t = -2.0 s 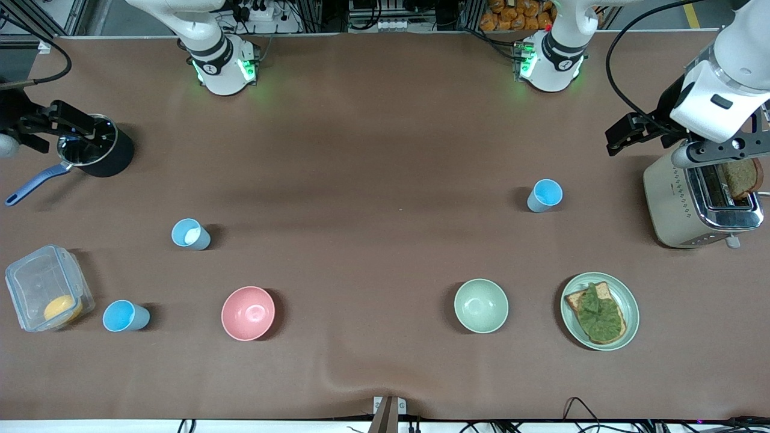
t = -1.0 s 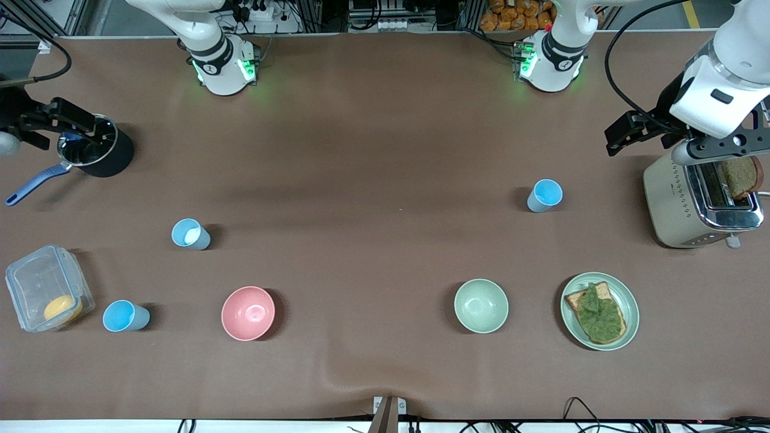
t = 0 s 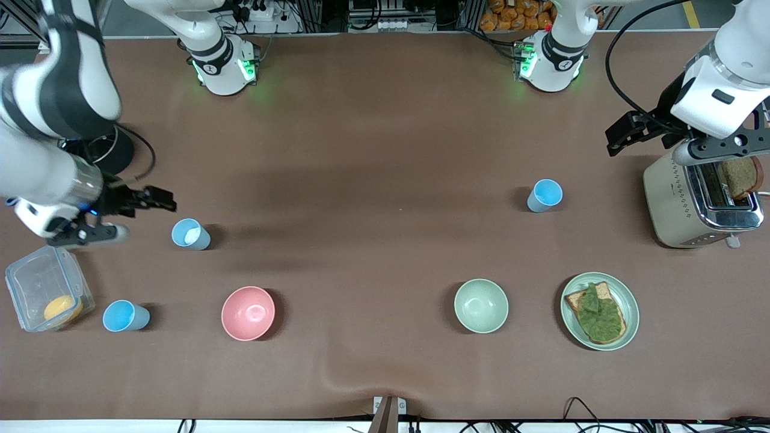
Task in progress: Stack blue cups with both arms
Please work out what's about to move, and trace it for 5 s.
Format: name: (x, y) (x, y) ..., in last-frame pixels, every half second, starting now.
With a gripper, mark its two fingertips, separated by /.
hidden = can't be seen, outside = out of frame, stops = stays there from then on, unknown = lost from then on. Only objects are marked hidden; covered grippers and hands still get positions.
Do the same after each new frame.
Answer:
blue cup with white bottom: (190, 235) (190, 235) (190, 235) (200, 232) (221, 226) (243, 220) (338, 206) hidden hidden (401, 215) (397, 214)
robot's left gripper: (612, 152)/(662, 145) (607, 153)/(657, 146) (608, 156)/(657, 149) (608, 156)/(657, 149) (608, 157)/(658, 149) (604, 155)/(654, 149) (604, 155)/(654, 149) (605, 156)/(655, 149) (603, 155)/(653, 148) (595, 153)/(643, 147) (592, 157)/(640, 151)
robot's right gripper: (134, 212)/(172, 207) (162, 225)/(197, 221) (182, 235)/(210, 232) (193, 240)/(213, 239) (189, 232)/(191, 232) (231, 211)/(233, 211) (376, 197)/(377, 197) (399, 211)/(400, 211) (398, 209)/(400, 209) (386, 205)/(409, 206) (353, 205)/(388, 208)

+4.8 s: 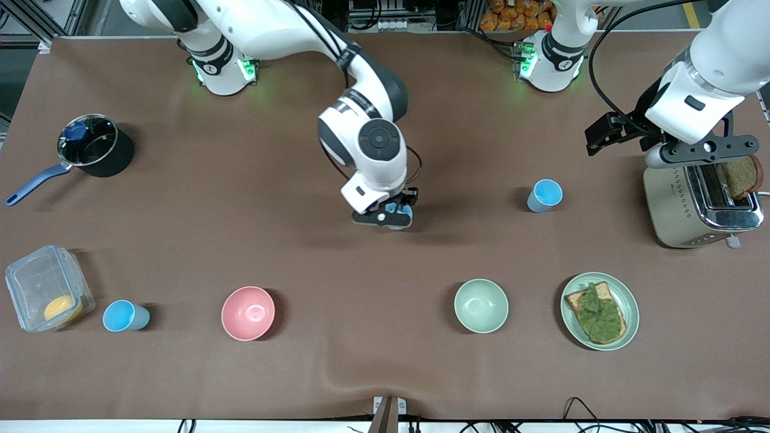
robot's left gripper: (591, 152)/(639, 147) (588, 165)/(636, 159) (565, 175)/(609, 170) (573, 183)/(615, 179) (549, 192)/(586, 190) (533, 195)/(567, 192) (524, 190)/(556, 188) (521, 190)/(553, 188) (521, 192)/(546, 192) (533, 196)/(535, 196) (538, 199)/(539, 199)
robot's right gripper: (375, 203)/(401, 205) (293, 221)/(334, 223) (174, 229)/(218, 230) (77, 165)/(126, 170) (34, 156)/(88, 159) (40, 162)/(93, 163) (44, 162)/(98, 162) (41, 158)/(92, 158) (34, 157)/(82, 160) (34, 159)/(83, 161) (28, 158)/(79, 160)

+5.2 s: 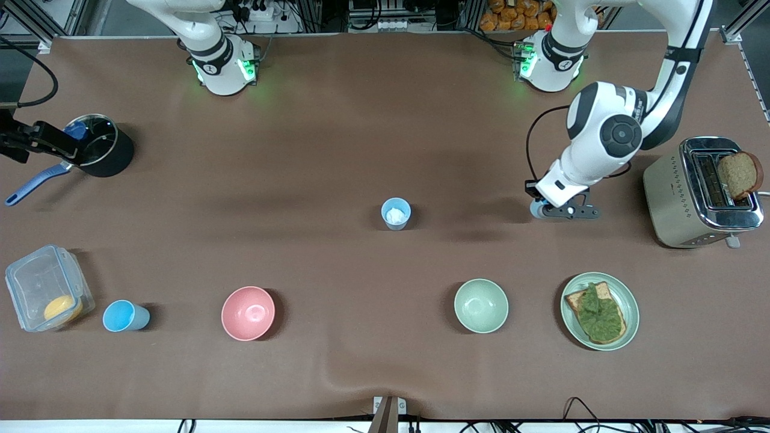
blue cup: (547, 201) (531, 201) (514, 203) (475, 201) (423, 195) (403, 195) (401, 200) (397, 208) stops
robot's left gripper: (537, 199)/(538, 199) (521, 192)/(521, 192) (506, 185)/(507, 185) (459, 192)/(460, 192) (406, 179)/(407, 179) (391, 182)/(391, 182) (388, 191)/(388, 192) (382, 197)/(383, 197) (381, 201)/(383, 201) (381, 204)/(387, 205) (436, 215)/(470, 222)
robot's right gripper: (28, 158)/(79, 161) (29, 158)/(80, 161) (28, 159)/(79, 162) (29, 159)/(80, 162) (30, 155)/(81, 158) (22, 149)/(75, 149) (23, 147)/(75, 147) (26, 146)/(79, 145) (27, 146)/(79, 145) (19, 146)/(71, 145) (20, 146)/(71, 145)

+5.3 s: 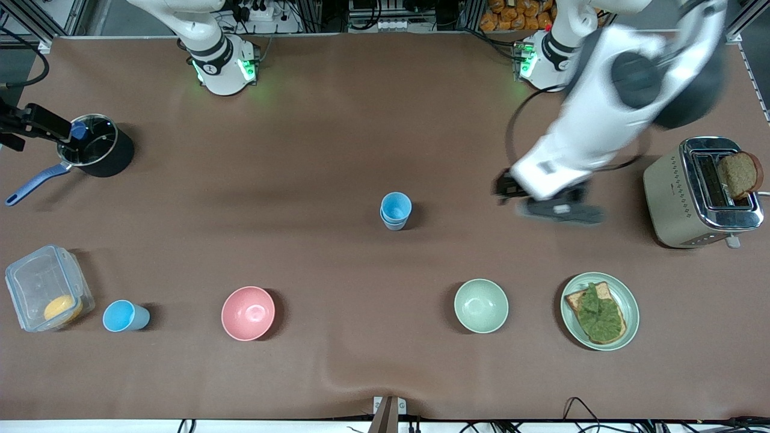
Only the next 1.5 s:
robot's left gripper: (502, 203)/(545, 209) (610, 154)/(657, 152) (629, 137)/(677, 134) (655, 138)/(702, 133)

